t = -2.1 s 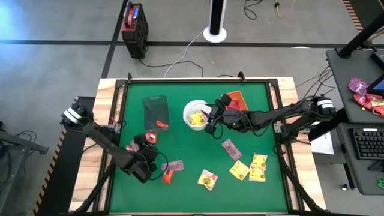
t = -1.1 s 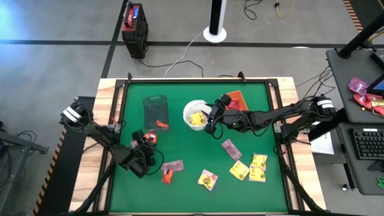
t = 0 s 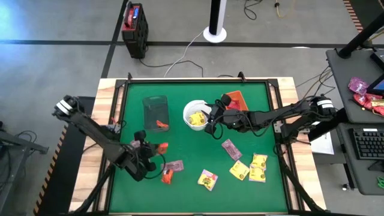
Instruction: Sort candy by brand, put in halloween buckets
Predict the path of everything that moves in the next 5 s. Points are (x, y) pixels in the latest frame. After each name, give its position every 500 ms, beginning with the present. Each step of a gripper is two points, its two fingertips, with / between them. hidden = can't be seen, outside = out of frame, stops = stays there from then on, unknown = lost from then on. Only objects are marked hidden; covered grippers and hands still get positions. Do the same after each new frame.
orange wrapped candy: (161, 148) (161, 143) (161, 138) (161, 134) (161, 134) (161, 135) (161, 136) (163, 139) (165, 142) (157, 125) (152, 120)
left gripper: (157, 146)/(159, 149) (156, 144)/(159, 146) (155, 141)/(159, 144) (154, 138)/(160, 141) (153, 135)/(161, 140) (154, 135)/(161, 140) (156, 136)/(161, 140) (158, 139)/(161, 142) (159, 142)/(161, 144) (152, 126)/(154, 129) (150, 120)/(153, 124)

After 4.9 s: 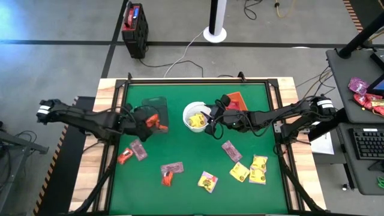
pink candy packet: (172, 169) (172, 169) (172, 169) (172, 169) (172, 169) (171, 170) (170, 168) (176, 155) (204, 116) (229, 102) (235, 108)
left gripper: (149, 118)/(151, 122) (151, 126)/(159, 134) (154, 132)/(158, 139) (157, 138)/(158, 144) (155, 138)/(158, 141) (154, 139)/(158, 139) (154, 136)/(159, 136) (156, 134)/(160, 139) (161, 140)/(163, 147) (164, 147)/(165, 153) (164, 148)/(165, 155)
right gripper: (204, 104)/(201, 112) (199, 126)/(198, 134) (188, 143)/(188, 152) (178, 161)/(178, 170) (176, 163)/(177, 171) (174, 166)/(175, 171) (173, 166)/(173, 169) (178, 153)/(179, 156) (205, 116)/(204, 118) (230, 101)/(228, 102) (237, 104)/(232, 106)

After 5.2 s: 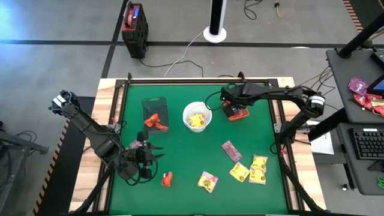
pink candy packet: (139, 150) hidden hidden (139, 150) (141, 152) (154, 158) (169, 162) (179, 163) (186, 151) (208, 113) hidden
left gripper: (164, 148)/(165, 155) (145, 148)/(148, 156) (138, 148)/(144, 154) (137, 149)/(142, 152) (140, 151)/(142, 153) (152, 158)/(152, 161) (167, 164)/(167, 166) (177, 165)/(177, 168) (177, 157)/(176, 162) (172, 148)/(171, 158) (171, 157)/(169, 167)
right gripper: (238, 104)/(231, 106) (231, 102)/(227, 109) (226, 103)/(223, 111) (226, 104)/(222, 112) (223, 105)/(220, 113) (210, 114)/(208, 124) (190, 137)/(191, 148) (179, 152)/(181, 161) (188, 146)/(187, 148) (212, 107)/(211, 110) (219, 106)/(218, 109)

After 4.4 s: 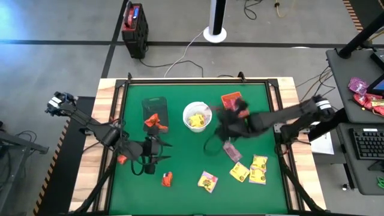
pink candy packet: (208, 113) hidden hidden hidden hidden hidden hidden hidden hidden hidden (235, 107)
orange wrapped candy: (167, 179) (167, 179) (167, 179) (167, 179) (168, 179) (168, 179) (168, 176) (165, 168) (164, 163) hidden hidden
left gripper: (173, 146)/(171, 157) (171, 155)/(169, 165) (169, 164)/(167, 174) (167, 173)/(165, 183) (167, 175)/(166, 182) (168, 173)/(166, 180) (168, 174)/(166, 178) (166, 166)/(164, 170) (162, 142)/(161, 146) (158, 113)/(157, 120) (164, 120)/(163, 130)
right gripper: (211, 107)/(210, 110) (218, 107)/(217, 109) (225, 106)/(224, 108) (233, 105)/(231, 107) (233, 105)/(231, 107) (233, 104)/(229, 111) (229, 105)/(224, 114) (228, 105)/(224, 114) (228, 105)/(224, 114) (227, 106)/(223, 115) (226, 117)/(223, 126)

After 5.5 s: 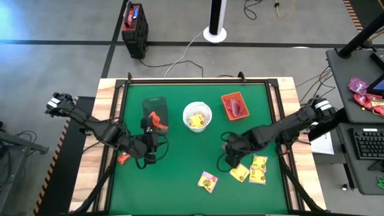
yellow candy packet: (239, 172) (239, 172) (239, 172) (239, 171) (212, 134) (196, 123) (194, 121) (196, 121) stops
yellow and pink candy packet: (208, 182) (208, 182) (208, 182) (208, 182) (208, 182) (208, 182) (208, 182) (208, 182) (209, 180) (209, 179) (198, 147)
left gripper: (166, 133)/(166, 143) (166, 133)/(166, 143) (166, 133)/(166, 143) (167, 133)/(166, 143) (160, 153)/(160, 162) (174, 162)/(173, 170) (186, 170)/(183, 179) (197, 179)/(193, 187) (203, 179)/(201, 186) (203, 177)/(202, 181) (191, 146)/(191, 149)
right gripper: (224, 143)/(224, 153) (232, 162)/(236, 172) (235, 167)/(239, 175) (236, 169)/(238, 172) (214, 133)/(212, 136) (200, 113)/(197, 117) (204, 121)/(201, 126) (213, 136)/(210, 141) (218, 141)/(215, 147) (219, 141)/(216, 146) (222, 139)/(219, 144)

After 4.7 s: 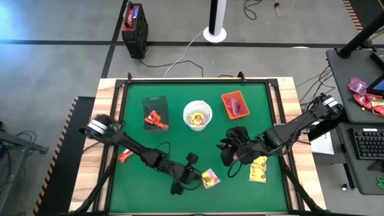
yellow and pink candy packet: (209, 179) (190, 125) (193, 123) (196, 120) (199, 118) stops
red-orange wrapped candy bar: (125, 154) (125, 154) (125, 154) (125, 154) (125, 154) (125, 154) (125, 154) hidden hidden hidden (162, 116)
left gripper: (203, 176)/(202, 179) (183, 126)/(183, 128) (176, 128)/(175, 133) (168, 130)/(167, 137) (156, 135)/(153, 145) (130, 151)/(125, 160) (130, 150)/(126, 158) (135, 145)/(132, 150) (141, 139)/(139, 143) (149, 129)/(147, 133) (158, 117)/(156, 121)

